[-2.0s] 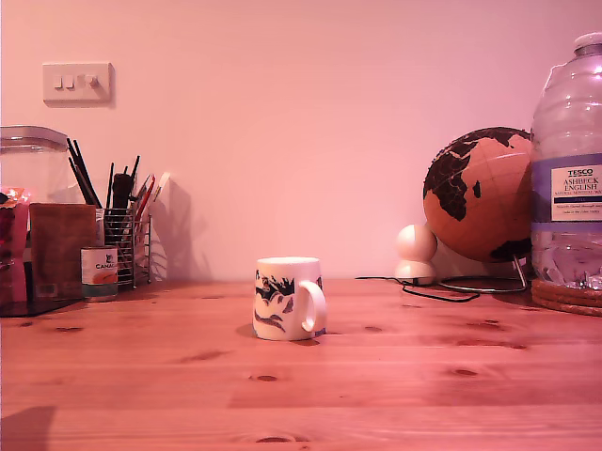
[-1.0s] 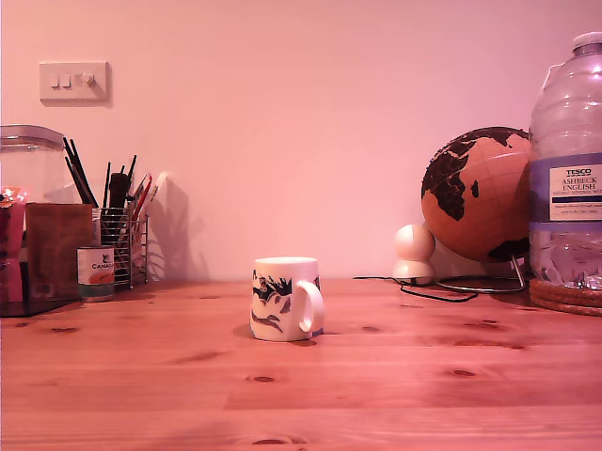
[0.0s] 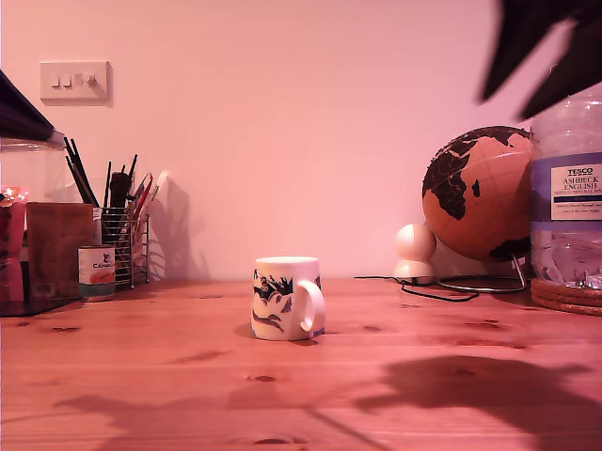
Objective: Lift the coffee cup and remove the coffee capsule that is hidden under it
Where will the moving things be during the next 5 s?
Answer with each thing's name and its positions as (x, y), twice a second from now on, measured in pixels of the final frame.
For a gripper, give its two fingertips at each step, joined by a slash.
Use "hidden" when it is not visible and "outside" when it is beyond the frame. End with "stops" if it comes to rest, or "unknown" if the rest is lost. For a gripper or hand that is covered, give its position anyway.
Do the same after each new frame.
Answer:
white patterned mug: (288, 298) (288, 298) (288, 298) (288, 298) (288, 298) (288, 298) (287, 298) (285, 299) (282, 290) (271, 266) (260, 243)
robot's left gripper: (54, 136)/(55, 136) (93, 186)/(94, 185) (124, 190)/(125, 190) (125, 188)/(126, 188) (131, 187)/(131, 187) (131, 187)/(131, 187) (131, 187)/(131, 187) (130, 188)/(131, 187) (129, 189)/(130, 188) (128, 190)/(128, 189) (130, 217)/(131, 217)
robot's right gripper: (476, 106)/(511, 122) (363, 188)/(397, 200) (311, 216)/(341, 222) (300, 250)/(329, 253) (291, 287)/(321, 288) (291, 296)/(316, 296) (298, 299)/(310, 298) (300, 299)/(308, 299) (288, 275)/(296, 275) (281, 250)/(288, 250) (257, 212)/(264, 214)

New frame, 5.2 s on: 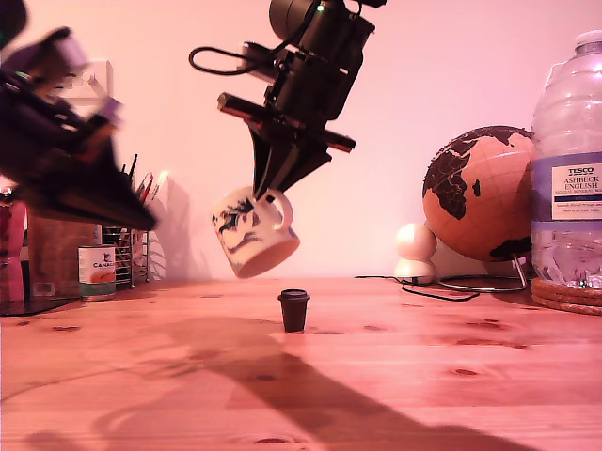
white patterned mug: (255, 231) (295, 211) (326, 197) (328, 197) (333, 197) (334, 197) (334, 197) (333, 207) (327, 232) (321, 256) (313, 274)
black coffee capsule: (293, 310) (293, 310) (293, 310) (293, 310) (291, 311) (283, 297) (241, 280) (186, 287) (162, 296) (138, 304) (124, 309)
robot's left gripper: (157, 228)/(157, 228) (215, 267)/(236, 262) (277, 278)/(309, 275) (286, 301)/(318, 300) (291, 306)/(312, 306) (288, 303)/(308, 302) (244, 284)/(264, 283) (159, 286)/(179, 283) (134, 296)/(155, 294) (125, 307)/(149, 306) (125, 301)/(154, 297)
robot's right gripper: (254, 199)/(261, 200) (286, 161)/(293, 162) (320, 160)/(327, 161) (325, 160)/(332, 161) (328, 159)/(334, 160) (328, 159)/(334, 160) (328, 159)/(334, 160) (327, 159)/(334, 160) (317, 157)/(324, 159) (307, 156)/(313, 158) (310, 146)/(311, 146)

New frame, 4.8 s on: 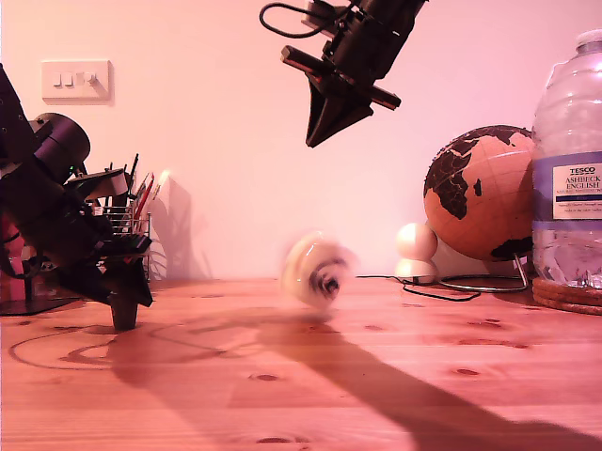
white patterned mug: (317, 271) (307, 278) (296, 285) stops
robot's left gripper: (123, 308)/(151, 306) (127, 221)/(151, 218) (136, 222)/(146, 220) (151, 211)/(151, 211) (160, 182)/(161, 182) (199, 180)/(199, 180) (206, 181)/(207, 181) (202, 192)/(202, 192) (220, 211)/(233, 212) (242, 234)/(256, 235) (253, 264)/(266, 265)
robot's right gripper: (307, 147)/(308, 147) (310, 149)/(311, 149) (299, 147)/(300, 147) (299, 154)/(299, 154) (295, 196)/(296, 197) (296, 197)/(296, 197) (283, 201)/(284, 201) (257, 205)/(258, 205) (333, 214)/(334, 214) (327, 210)/(328, 210) (332, 209)/(333, 209)

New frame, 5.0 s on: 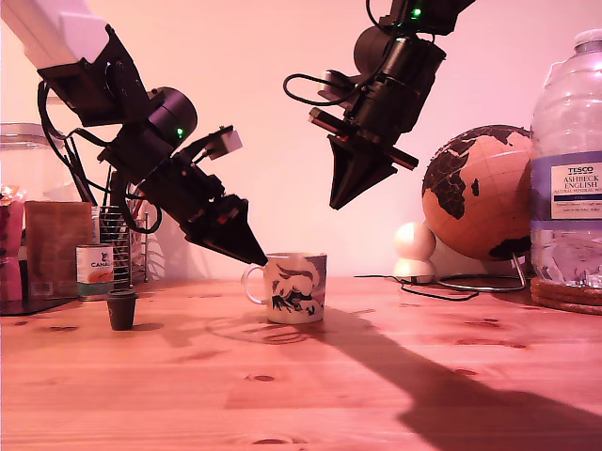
white patterned mug: (293, 288) (296, 284) (300, 277) (305, 270) (308, 264) (302, 255) (303, 252) (303, 254) (304, 249) (304, 245) (305, 242)
robot's left gripper: (254, 264)/(267, 265) (253, 283)/(266, 286) (268, 278)/(272, 279) (277, 270)/(281, 269) (278, 256)/(283, 253) (270, 246)/(274, 241) (276, 241)/(280, 234) (275, 245)/(279, 237) (276, 239)/(280, 231) (280, 231)/(283, 223) (281, 227)/(285, 219)
robot's right gripper: (332, 209)/(333, 209) (335, 209)/(336, 209) (335, 208)/(336, 209) (335, 208)/(336, 209) (349, 210)/(350, 210) (364, 213)/(365, 214) (364, 214)/(365, 214) (368, 218)/(369, 218) (371, 220)/(372, 220) (329, 213)/(336, 216) (260, 209)/(271, 212)

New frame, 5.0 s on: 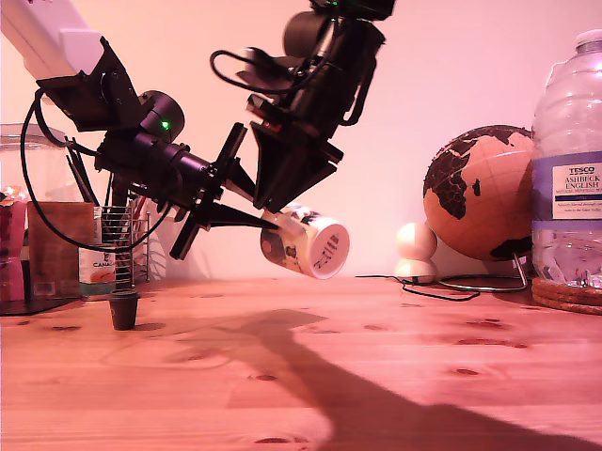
white patterned mug: (305, 242) (279, 256) (245, 258) (257, 241) (270, 224) (286, 206) (282, 213) (299, 216) (317, 229) (323, 253) (322, 264)
robot's left gripper: (282, 226)/(285, 218) (285, 221)/(288, 213) (289, 218)/(290, 214) (295, 208)/(296, 204) (305, 177)/(306, 173) (317, 156)/(317, 152) (314, 179)/(315, 176) (331, 203)/(333, 201) (343, 239)/(344, 237) (348, 241)/(349, 238) (348, 243)/(349, 240)
robot's right gripper: (259, 209)/(271, 213) (268, 213)/(280, 214) (275, 213)/(287, 214) (281, 203)/(299, 210) (299, 181)/(315, 190) (290, 114)/(305, 128) (319, 127)/(326, 133) (340, 133)/(341, 134) (341, 133)/(341, 134) (345, 133)/(346, 133) (346, 134)/(346, 134)

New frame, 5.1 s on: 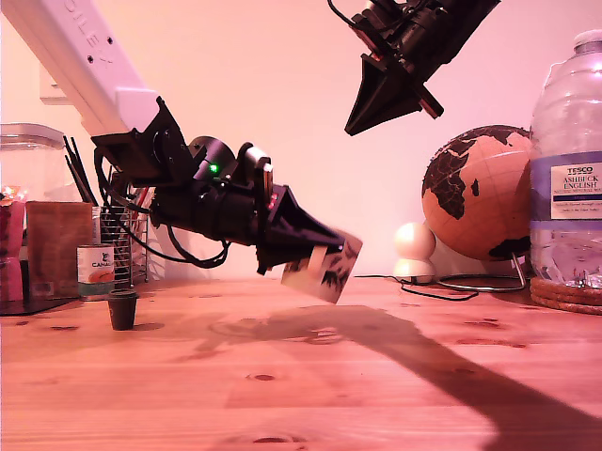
white patterned mug: (322, 265) (309, 277) (301, 284) (304, 290) stops
robot's left gripper: (347, 247)/(348, 244) (328, 264)/(329, 262) (328, 267)/(331, 259) (320, 288)/(327, 271) (311, 288)/(317, 270) (288, 259)/(294, 240) (259, 266)/(265, 250) (219, 219)/(229, 208) (183, 221)/(196, 214) (188, 220)/(201, 213) (191, 220)/(204, 213)
robot's right gripper: (345, 134)/(346, 134) (344, 133)/(345, 134) (339, 133)/(340, 133) (335, 132)/(336, 132) (334, 132)/(335, 132) (342, 138)/(342, 138) (349, 146)/(350, 146) (353, 156)/(357, 157) (341, 170)/(355, 174) (330, 237)/(355, 241) (319, 235)/(343, 238)

